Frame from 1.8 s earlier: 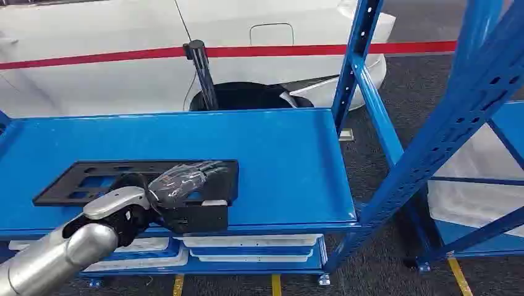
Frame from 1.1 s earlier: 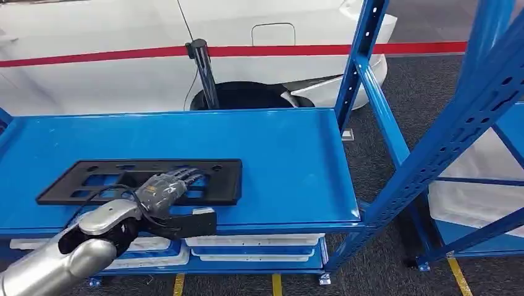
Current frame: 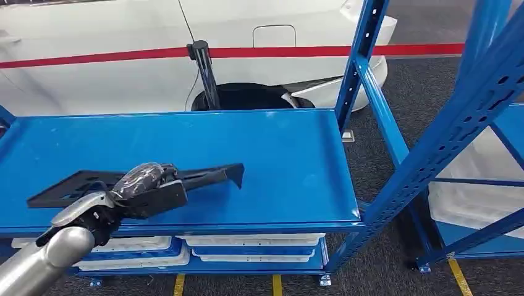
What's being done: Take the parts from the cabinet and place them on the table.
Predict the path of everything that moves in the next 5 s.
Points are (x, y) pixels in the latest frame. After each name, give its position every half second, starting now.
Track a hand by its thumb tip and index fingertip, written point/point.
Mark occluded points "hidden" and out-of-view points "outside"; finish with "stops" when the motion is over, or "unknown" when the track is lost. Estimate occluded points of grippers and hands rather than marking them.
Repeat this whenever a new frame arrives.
black plastic license plate holder: (138, 184) (115, 115) (82, 101) (54, 99) (52, 94) (54, 93) (55, 91) (53, 90) (58, 93) (61, 94) (62, 96)
left robot hand: (167, 191)/(181, 174) (117, 124)/(130, 105) (54, 108)/(60, 87) (0, 108)/(0, 82) (0, 114)/(0, 82) (0, 113)/(0, 80) (0, 109)/(0, 76) (0, 105)/(0, 73) (0, 99)/(2, 59) (0, 96)/(2, 62) (0, 93)/(2, 70)

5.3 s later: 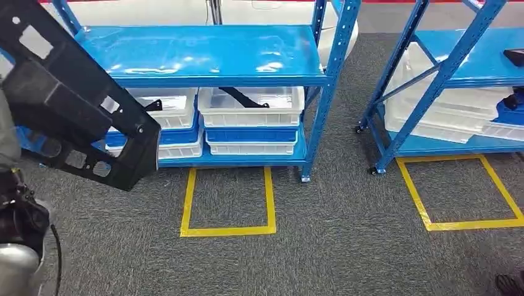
black plastic license plate holder: (61, 99) (56, 101) (50, 104) (44, 106) (35, 112) (32, 120) (38, 125) (38, 124) (25, 124) (25, 124) (29, 120)
left robot hand: (0, 92)/(2, 74) (0, 96)/(1, 73) (0, 100)/(1, 72) (0, 105)/(1, 72) outside outside outside outside outside outside outside
human hand on the right: outside outside outside outside outside outside outside outside outside (28, 195)/(18, 204) (60, 169)/(50, 175)

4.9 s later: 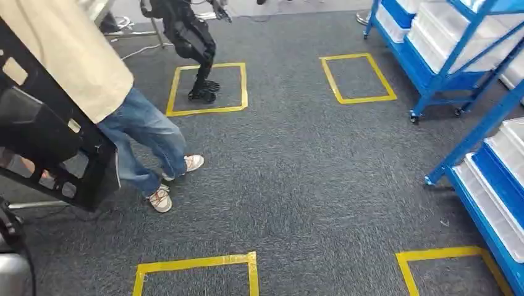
black plastic license plate holder: (27, 120) (36, 119) (44, 121) (46, 121) (46, 121) (50, 121) (56, 122) (48, 119) (57, 118) (53, 117) (57, 115)
left robot hand: outside (0, 108)/(0, 83) (2, 105)/(0, 82) (2, 104)/(0, 81) (2, 103)/(0, 80) stops
human hand on the right: (51, 175)/(41, 182) (96, 145)/(88, 150) (145, 128)/(138, 133) (184, 118)/(176, 122) (227, 110)/(220, 113) (271, 108)/(263, 111) (306, 113)/(299, 114) (351, 127)/(342, 126) (373, 136)/(363, 135) (386, 147)/(375, 145) (391, 158)/(380, 155)

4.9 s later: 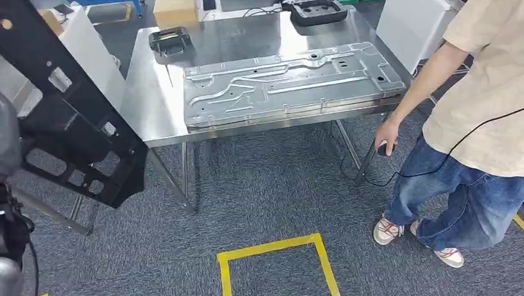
black plastic license plate holder: (58, 115) (52, 114) (60, 118) (58, 118) (56, 119) (56, 118) (66, 110) (76, 101) (141, 146) (181, 187) (185, 195)
left robot hand: (3, 99)/(0, 77) (3, 98)/(0, 76) (2, 101)/(0, 78) (2, 103)/(0, 80) (1, 105)/(0, 81) (9, 107)/(9, 82) (52, 109)/(55, 83) (95, 112)/(101, 83) (176, 145)/(186, 102) (204, 188)/(226, 122) (170, 172)/(189, 111)
human hand on the right: (388, 155)/(377, 152) (400, 170)/(388, 167) (403, 181)/(391, 177) (416, 205)/(402, 200) (429, 229)/(414, 222) (442, 253)/(426, 245) (456, 272)/(438, 265) (471, 292)/(450, 286) (477, 295)/(455, 295) stops

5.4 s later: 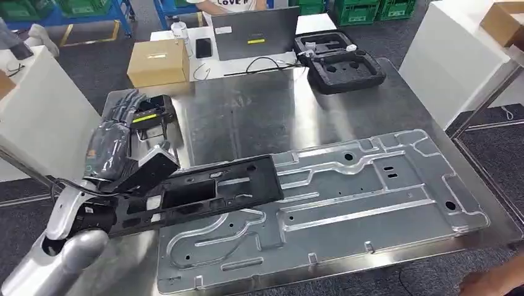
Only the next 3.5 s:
black plastic license plate holder: (183, 196) (170, 194) (171, 184) (175, 162) (179, 140) (182, 118) (184, 97) (194, 81)
left robot hand: (133, 146)/(147, 96) (81, 174)/(85, 114) (18, 179)/(15, 124) outside outside outside outside outside
human hand on the right: (481, 295)/(460, 295) (464, 295)/(443, 295) (428, 295)/(409, 287) (413, 266)/(397, 257) (397, 235)/(385, 227) (382, 205)/(372, 197) (370, 175)/(361, 168) (369, 155)/(360, 150)

